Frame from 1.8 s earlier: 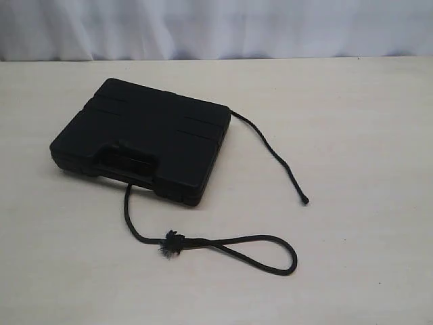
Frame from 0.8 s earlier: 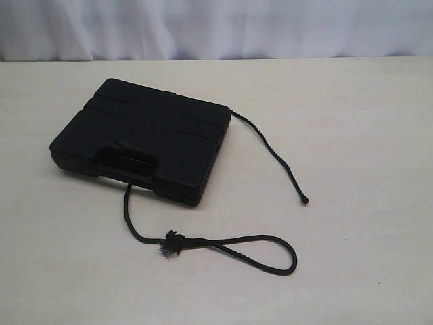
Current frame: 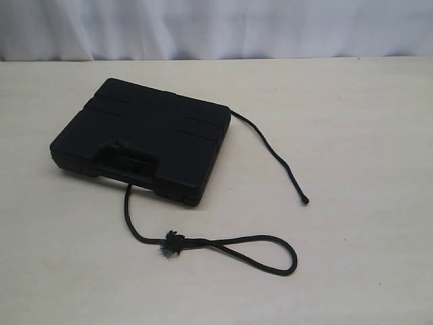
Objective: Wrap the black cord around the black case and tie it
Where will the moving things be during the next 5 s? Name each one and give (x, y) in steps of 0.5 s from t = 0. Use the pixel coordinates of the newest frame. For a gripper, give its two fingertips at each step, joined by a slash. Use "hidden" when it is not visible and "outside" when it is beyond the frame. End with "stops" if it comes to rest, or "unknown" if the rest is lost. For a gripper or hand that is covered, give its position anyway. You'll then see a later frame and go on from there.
black plastic case: (142, 139) (142, 139) (142, 139) (143, 139) (145, 136) (145, 129) (143, 126) (142, 123) (142, 123) (140, 121) (138, 120)
robot's left gripper: outside (44, 103)/(44, 103) (112, 149)/(111, 171) (126, 159)/(115, 182) (132, 171)/(121, 193) (126, 150)/(121, 161) (122, 132)/(116, 145) (121, 133)/(116, 146) (121, 133)/(115, 146) (123, 119)/(117, 133) (122, 115)/(117, 129)
robot's right gripper: outside outside outside outside outside outside outside (272, 35)/(293, 24) (269, 60)/(308, 6) (235, 149)/(251, 98) (211, 186)/(232, 122)

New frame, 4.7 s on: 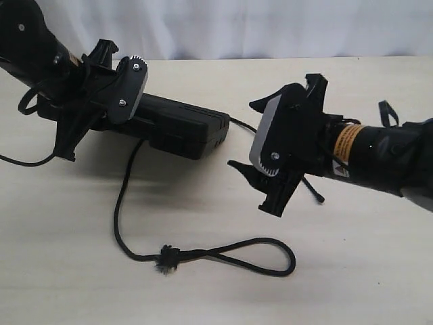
black plastic case: (138, 120) (138, 120) (138, 120) (138, 119) (139, 117) (144, 110) (153, 102) (161, 93) (166, 88) stops
black cord with knotted loop: (211, 209) (211, 209) (211, 209) (211, 209) (211, 209) (211, 209) (212, 208) (213, 207) (214, 207) (214, 207) (195, 182)
robot's left gripper: (122, 115)/(117, 129) (122, 115)/(117, 129) (122, 115)/(117, 129) (123, 115)/(118, 129) (126, 107)/(119, 129) (112, 41)/(103, 93) (122, 176)/(102, 232) (162, 219)/(147, 269) (174, 240)/(166, 271) (177, 248)/(175, 267) (132, 222)/(132, 229)
robot's right gripper: (231, 160)/(252, 109) (205, 178)/(226, 117) (194, 158)/(216, 103) (181, 148)/(196, 106) (179, 146)/(193, 110) (177, 143)/(194, 108) (183, 132)/(204, 100) (199, 122)/(223, 94) stops

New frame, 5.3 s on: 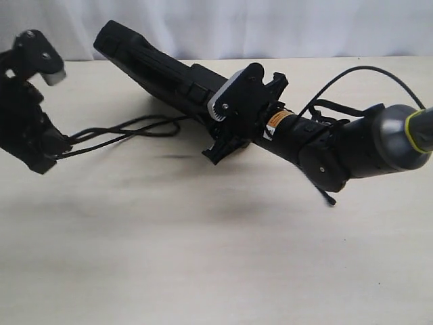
black plastic case: (172, 84) (172, 84) (173, 83) (173, 83) (176, 82) (176, 82) (176, 82) (176, 82) (176, 82) (178, 91) (180, 97)
black cord with knotted loop: (166, 140) (162, 136) (158, 132) (154, 129) (152, 119) (161, 129) (166, 133) (183, 124) (187, 115) (190, 115) (193, 116)
robot's left gripper: (64, 148)/(68, 153) (43, 99)/(47, 103) (45, 93)/(48, 96) (90, 113)/(93, 116) (83, 89)/(88, 92) (109, 109)/(113, 112) (117, 132)/(120, 136) (152, 145)/(154, 150) (133, 95)/(137, 100) (136, 90)/(140, 94) (138, 90)/(142, 95)
robot's right gripper: (200, 122)/(226, 95) (201, 121)/(227, 95) (201, 121)/(227, 95) (201, 120)/(227, 95) (201, 120)/(228, 95) (201, 121)/(228, 96) (202, 122)/(228, 97) (202, 123)/(229, 98) (203, 125)/(229, 99) (203, 135)/(234, 106) (219, 154)/(262, 126)

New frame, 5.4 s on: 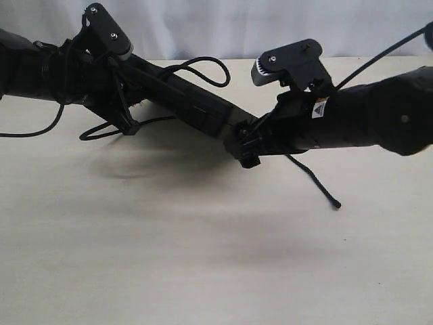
black plastic case: (180, 97) (180, 97) (180, 97) (179, 100) (176, 115) (174, 129) (172, 138) stops
black cord with knotted loop: (193, 116) (192, 116) (192, 116) (193, 116) (199, 116) (206, 117) (210, 118) (211, 119) stops
robot's left gripper: (139, 90)/(142, 95) (138, 90)/(142, 94) (138, 89)/(142, 94) (138, 89)/(142, 94) (138, 91)/(142, 95) (126, 78)/(145, 101) (140, 63)/(160, 93) (159, 77)/(160, 79) (156, 76)/(157, 77) (156, 76)/(157, 77) (153, 74)/(154, 75)
robot's right gripper: (226, 144)/(277, 124) (204, 46)/(260, 32) (201, 77)/(238, 56) (196, 69)/(229, 52) (196, 73)/(221, 61) (213, 15)/(216, 13) (205, 38)/(208, 37) (211, 46)/(215, 45) (224, 88)/(268, 81) (204, 46)/(242, 24) (269, 87)/(288, 42)

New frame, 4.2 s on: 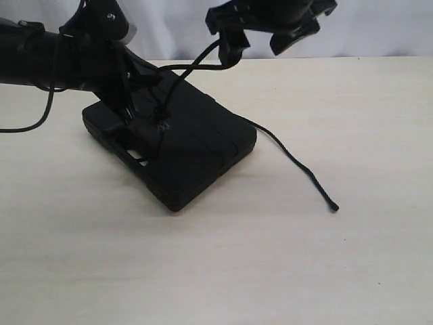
robot's left gripper: (157, 76)/(157, 77) (156, 76)/(157, 77) (153, 74)/(154, 75) (153, 74)/(154, 75) (153, 74)/(154, 76) (154, 74)/(155, 76) (157, 76)/(157, 77) (147, 65)/(155, 77) (111, 31)/(140, 58) (149, 50)/(174, 73) (191, 83)/(207, 110)
robot's right gripper: (223, 63)/(270, 54) (248, 73)/(271, 39) (261, 90)/(272, 34) (210, 104)/(195, 56) (214, 92)/(210, 44) (220, 75)/(220, 71) (213, 91)/(215, 89) (181, 63)/(183, 65) (176, 46)/(178, 48) (174, 42)/(176, 44) (175, 38)/(177, 40)

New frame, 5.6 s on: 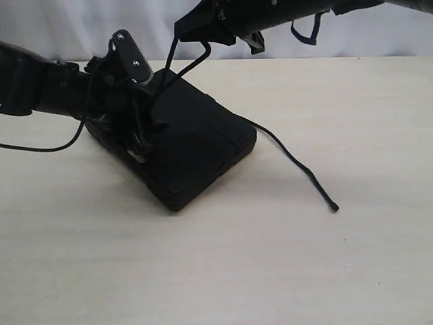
black cord with knotted loop: (206, 117) (209, 119) (210, 119) (210, 118) (210, 117) (204, 110) (197, 101) (194, 99) (194, 102) (187, 112) (187, 118)
robot's left gripper: (148, 98)/(165, 126) (154, 111)/(157, 116) (151, 110)/(154, 115) (150, 107)/(153, 112) (150, 107)/(153, 112) (147, 109)/(150, 114) (132, 101)/(134, 107) (137, 82)/(138, 89) (141, 79)/(141, 85) (140, 76)/(141, 83) (139, 74)/(139, 80)
robot's right gripper: (178, 31)/(180, 34) (185, 40)/(197, 50) (267, 23)/(295, 34) (307, 136)/(329, 127) (293, 172)/(308, 164) (281, 125)/(283, 125) (237, 60)/(239, 62) (230, 58)/(232, 60) (225, 45)/(227, 47) (192, 88)/(194, 90) (187, 89)/(211, 104)

